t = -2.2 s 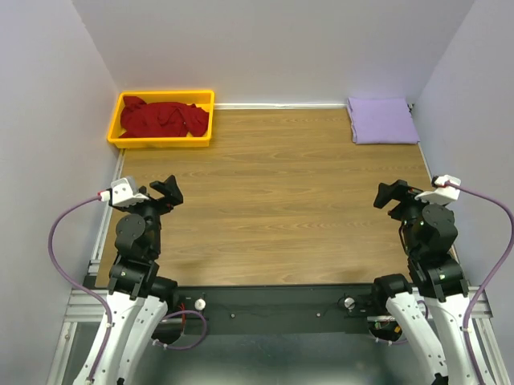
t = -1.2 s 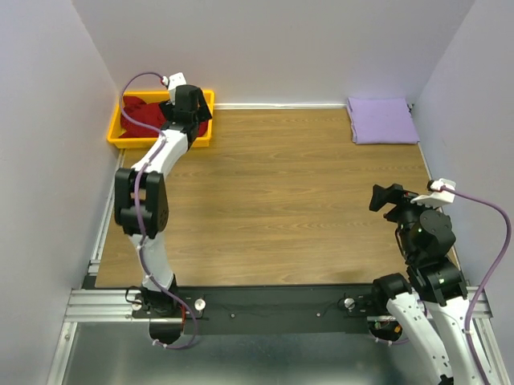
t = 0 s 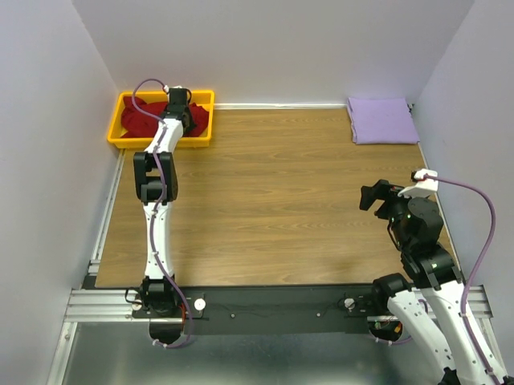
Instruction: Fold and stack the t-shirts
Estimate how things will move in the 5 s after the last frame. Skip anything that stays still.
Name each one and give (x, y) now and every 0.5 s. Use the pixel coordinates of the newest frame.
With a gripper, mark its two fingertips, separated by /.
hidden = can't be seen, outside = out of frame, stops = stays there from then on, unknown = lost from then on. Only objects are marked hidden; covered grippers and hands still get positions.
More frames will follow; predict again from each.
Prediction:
red t-shirt: (163, 119) (192, 90) (277, 119) (318, 183) (315, 221) (315, 221) (313, 217) (312, 213) stops
robot's left gripper: (186, 128)/(186, 128) (182, 57)/(182, 57) (285, 36)/(285, 36) (196, 157)/(217, 158) (194, 172)/(213, 171) (195, 176)/(213, 175) (194, 177)/(213, 176) (191, 176)/(210, 174) (192, 176)/(210, 174) (242, 187)/(255, 190) (254, 204)/(265, 207)
robot's right gripper: (364, 186)/(392, 192) (364, 186)/(391, 192) (370, 186)/(398, 191) (366, 175)/(394, 175) (317, 196)/(337, 196) (309, 209)/(323, 210) (309, 213)/(309, 213) (287, 138)/(287, 138) (259, 141)/(259, 141) (283, 131)/(283, 131) (289, 133)/(289, 133)

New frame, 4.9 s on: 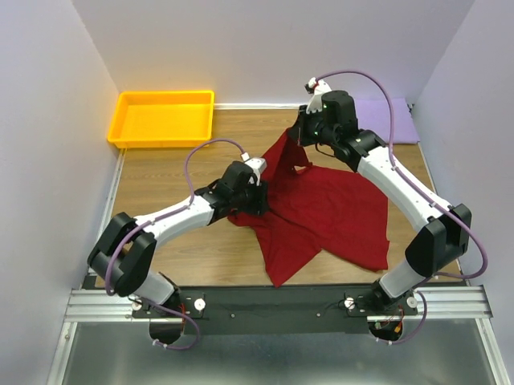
red t-shirt: (313, 210) (302, 197) (297, 199) (297, 211) (294, 216) (291, 208) (288, 178) (288, 178) (288, 178) (288, 178) (283, 179)
robot's left gripper: (257, 204)/(268, 207) (239, 187)/(247, 186) (223, 137)/(231, 135) (197, 145)/(207, 143) (184, 168)/(195, 167) (181, 170)/(193, 168) (182, 172)/(195, 170) (207, 188)/(222, 188) (212, 195)/(222, 194) (215, 200)/(223, 199) (218, 199)/(221, 199)
robot's right gripper: (289, 133)/(289, 133) (291, 123)/(291, 123) (290, 108)/(290, 108) (275, 210)/(275, 210) (266, 241)/(275, 229) (261, 211)/(266, 207) (258, 163)/(266, 159) (295, 159)/(319, 154) (325, 196)/(351, 195) (324, 201)/(349, 200) (323, 200)/(348, 199)

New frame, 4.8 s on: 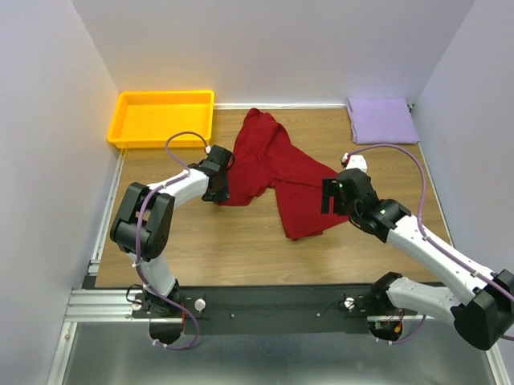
red t-shirt: (288, 178) (279, 181) (270, 183) (267, 184) (267, 184) (267, 184) (267, 184) (267, 184) (267, 184) (267, 184) (285, 145)
robot's left gripper: (215, 200)/(223, 199) (220, 199)/(220, 199) (189, 190)/(189, 190) (185, 190)/(185, 190) (185, 189)/(185, 189) (185, 189)/(185, 189) (185, 189)/(185, 189) (186, 189)/(186, 189) (186, 189)/(186, 189) (187, 189)/(187, 189) (191, 122)/(191, 122)
robot's right gripper: (324, 200)/(349, 199) (322, 200)/(346, 199) (312, 202)/(335, 201) (341, 200)/(361, 203) (355, 210)/(362, 211) (350, 210)/(358, 212) (351, 207)/(359, 209) (351, 212)/(359, 214) (351, 211)/(362, 214) (353, 212)/(356, 213) (375, 134)/(375, 134)

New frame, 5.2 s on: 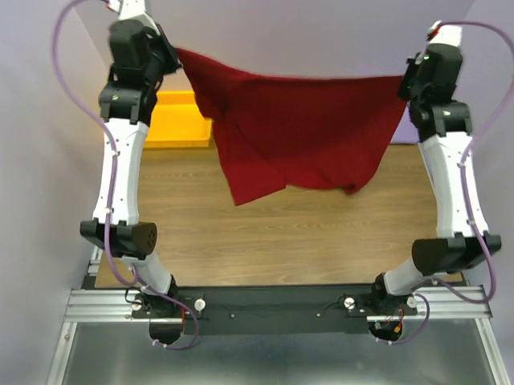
red t-shirt: (295, 126) (251, 130) (259, 197) (276, 233) (282, 229) (285, 220) (286, 223) (287, 226) stops
robot's left gripper: (173, 49)/(173, 49) (41, 69)/(41, 69) (42, 55)/(42, 55) (189, 132)/(189, 132) (201, 135)/(201, 135) (199, 141)/(199, 141) (198, 167)/(198, 167) (204, 182)/(204, 182) (209, 187)/(209, 187) (212, 190)/(212, 190) (212, 193)/(212, 193)
robot's right gripper: (412, 81)/(412, 81) (493, 88)/(493, 88) (462, 100)/(462, 100) (382, 161)/(382, 161) (372, 152)/(372, 152) (381, 152)/(381, 152) (384, 163)/(384, 163) (385, 169)/(385, 169) (384, 173)/(385, 173) (384, 171)/(390, 172) (386, 168)/(410, 178)

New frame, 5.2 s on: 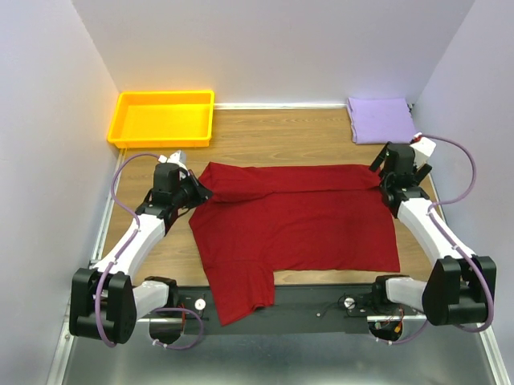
red t-shirt: (288, 228) (288, 228) (288, 228) (288, 228) (290, 224) (291, 216) (291, 220) (291, 226) stops
robot's left gripper: (212, 192)/(212, 192) (213, 192)/(213, 192) (213, 192)/(213, 192) (213, 192)/(213, 192) (211, 161)/(211, 161) (214, 115)/(214, 115) (211, 131)/(211, 131) (210, 171)/(210, 171) (210, 187)/(210, 187) (215, 193)/(215, 193) (231, 195)/(231, 195)
robot's right gripper: (383, 162)/(406, 177) (382, 171)/(389, 191) (379, 177)/(380, 191) (379, 183)/(379, 187) (389, 155)/(389, 155) (382, 144)/(382, 144) (385, 151)/(385, 151) (385, 176)/(385, 176) (384, 186)/(384, 186) stops

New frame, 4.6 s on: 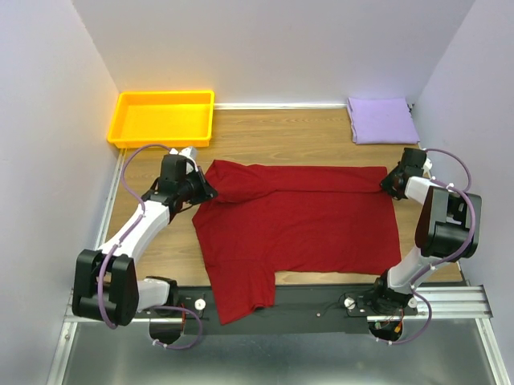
robot's left gripper: (217, 192)/(217, 192) (233, 196)/(233, 196) (231, 200)/(231, 200) (232, 200)/(232, 200) (239, 170)/(239, 170) (246, 152)/(246, 152) (245, 152)/(245, 152) (245, 152)/(245, 152) (245, 153)/(245, 153) (244, 150)/(244, 150) (234, 169)/(234, 169)
robot's right gripper: (383, 186)/(385, 188) (381, 183)/(388, 189) (378, 179)/(392, 192) (390, 175)/(408, 191) (336, 167)/(352, 169) (273, 196)/(282, 190) (251, 194)/(257, 189) (252, 191)/(257, 187) (255, 187)/(256, 186) (255, 183)/(255, 183) (264, 195)/(264, 195)

